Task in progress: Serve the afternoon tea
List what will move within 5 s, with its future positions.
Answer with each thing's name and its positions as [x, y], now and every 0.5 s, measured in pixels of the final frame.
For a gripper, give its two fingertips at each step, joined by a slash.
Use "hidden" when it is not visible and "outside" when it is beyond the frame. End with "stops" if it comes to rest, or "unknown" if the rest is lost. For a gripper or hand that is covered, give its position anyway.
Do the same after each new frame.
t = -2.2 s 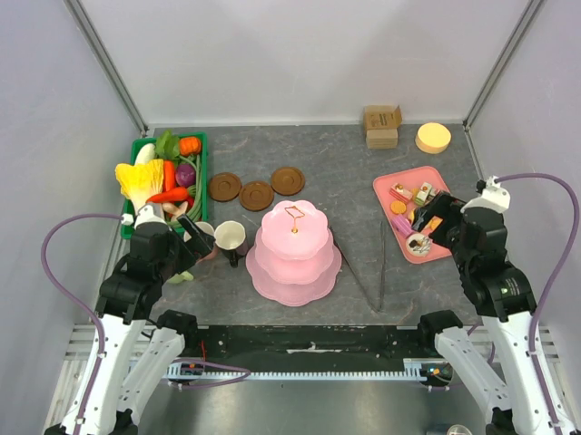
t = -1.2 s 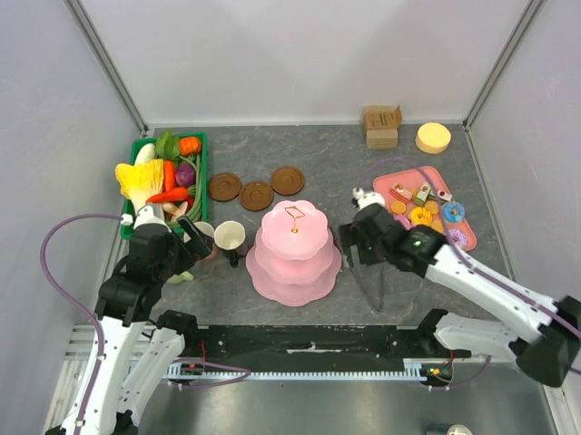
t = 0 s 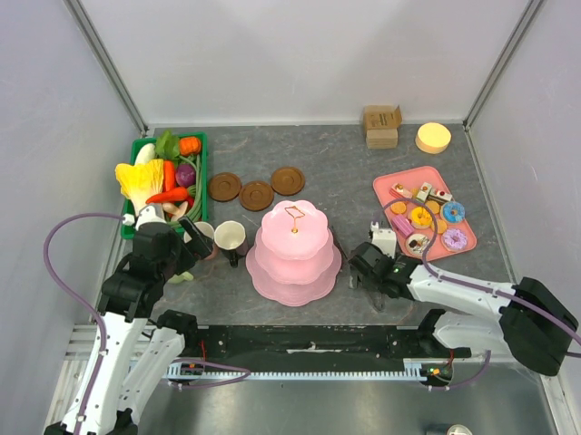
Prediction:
metal tongs: [363, 264] [367, 259] [360, 250] [356, 244] [363, 242] [371, 231] [382, 205] [394, 185] [407, 177] [415, 180] [418, 182]
robot's right gripper: [357, 279]/[386, 281] [358, 270]/[387, 272] [353, 257]/[381, 257] [350, 251]/[378, 251] [354, 248]/[377, 249] [365, 242]/[380, 243] [374, 212]/[393, 215] [402, 194]/[424, 191] [409, 182]/[424, 170] [417, 190]/[430, 177] [421, 194]/[433, 183]

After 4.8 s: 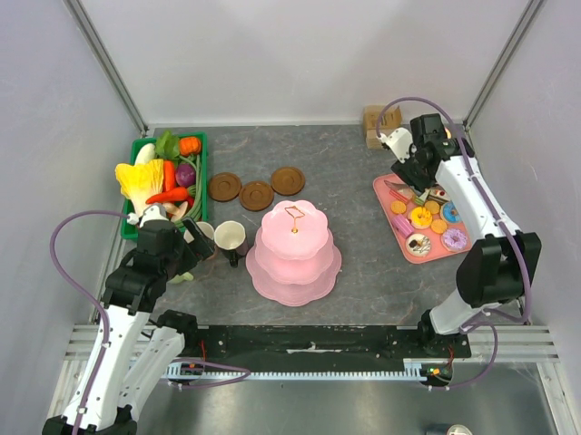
metal tongs: [416, 184] [420, 180] [418, 179] [384, 214] [364, 235] [358, 242] [351, 247] [346, 252] [344, 250] [349, 239] [368, 222]
red cake slice: [401, 192] [403, 186] [399, 169] [360, 203] [340, 221] hidden hidden hidden hidden hidden hidden
robot's left gripper: [185, 260]/[212, 243] [185, 260]/[213, 243] [186, 260]/[213, 243] [194, 253]/[220, 237] [200, 258]/[226, 243] [202, 260]/[227, 245] stops
robot's right gripper: [420, 191]/[433, 178] [425, 192]/[432, 186] [422, 171]/[431, 167] [378, 214]/[387, 213] [369, 246]/[376, 245] [357, 251]/[364, 250] [348, 251]/[355, 249] [342, 255]/[349, 253] [337, 256]/[348, 253] [344, 246]/[355, 244] [369, 222]/[384, 222]

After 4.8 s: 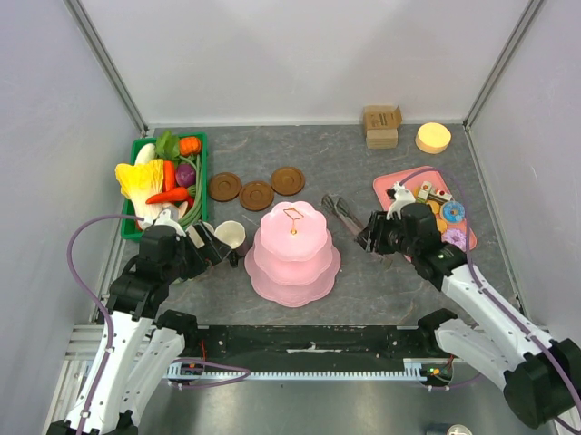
metal tongs: [356, 227] [384, 217] [413, 207] [423, 204] [423, 201] [413, 203] [379, 231] [367, 257] [364, 265] [363, 268] [377, 250]
green cake slice: [422, 193] hidden hidden hidden hidden hidden [349, 211] [335, 242] [331, 254] [328, 264] [327, 266]
robot's right gripper: [355, 238]/[368, 237] [395, 198]/[413, 201] [423, 209]/[442, 212] [415, 207]/[433, 210] [419, 209]/[429, 211] [415, 198]/[424, 200] [378, 241]/[385, 241] [368, 266]/[373, 266] [357, 280]/[362, 279] [358, 277]/[369, 276] [372, 261]/[386, 261]

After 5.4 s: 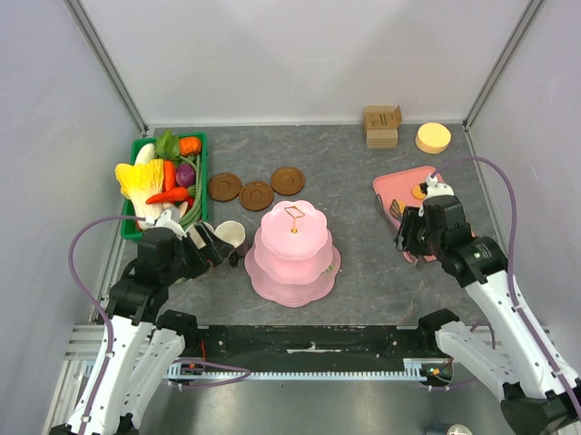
metal tongs: [399, 227] [413, 204] [418, 203] [423, 202] [428, 201] [430, 202] [428, 199] [408, 188] [351, 198] [286, 255] [297, 283]
chocolate cake slice: hidden hidden hidden hidden hidden hidden hidden [393, 163] [307, 168] [230, 243] [246, 268]
robot's right gripper: [396, 239]/[412, 240] [407, 213]/[425, 214] [430, 204]/[447, 208] [421, 204]/[437, 212] [421, 203]/[436, 214] [425, 206]/[435, 214] [428, 204]/[435, 209] [411, 194]/[418, 196] [366, 200]/[370, 196] [297, 268]/[300, 261] [322, 305]/[325, 298]

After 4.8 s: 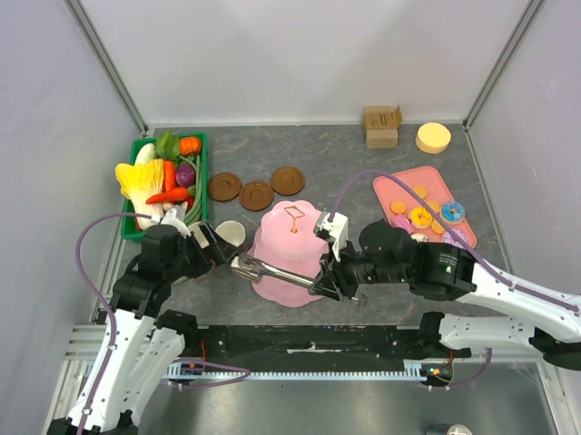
metal tongs: [298, 280] [296, 286] [294, 291] [292, 297] [291, 296] [291, 295] [292, 298] [288, 302] [278, 291] [345, 172] [404, 192]
chocolate cake slice: [246, 268] hidden hidden hidden hidden hidden [266, 272] stops
robot's right gripper: [310, 288]/[313, 281] [315, 305]/[319, 298] [300, 304]/[305, 297] [301, 299]/[306, 293] [297, 298]/[303, 292] [294, 301]/[306, 290] [292, 301]/[303, 291] [288, 311]/[298, 299] [286, 313]/[294, 300] [342, 176]/[356, 175] [404, 205]/[419, 204]

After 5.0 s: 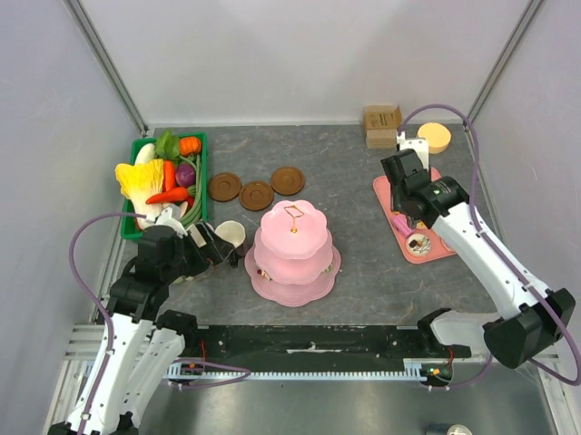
metal tongs: [405, 190] [398, 210] [400, 212] [409, 212] [414, 209] [410, 221] stops
robot's right gripper: [404, 201]/[419, 200] [402, 224]/[418, 217] [403, 224]/[418, 216] [407, 224]/[422, 216] [411, 210]/[429, 207] [405, 229]/[422, 227] [405, 231]/[421, 229] [403, 234]/[421, 232] [403, 231]/[421, 229] [409, 232]/[426, 230] [409, 222]/[427, 224]

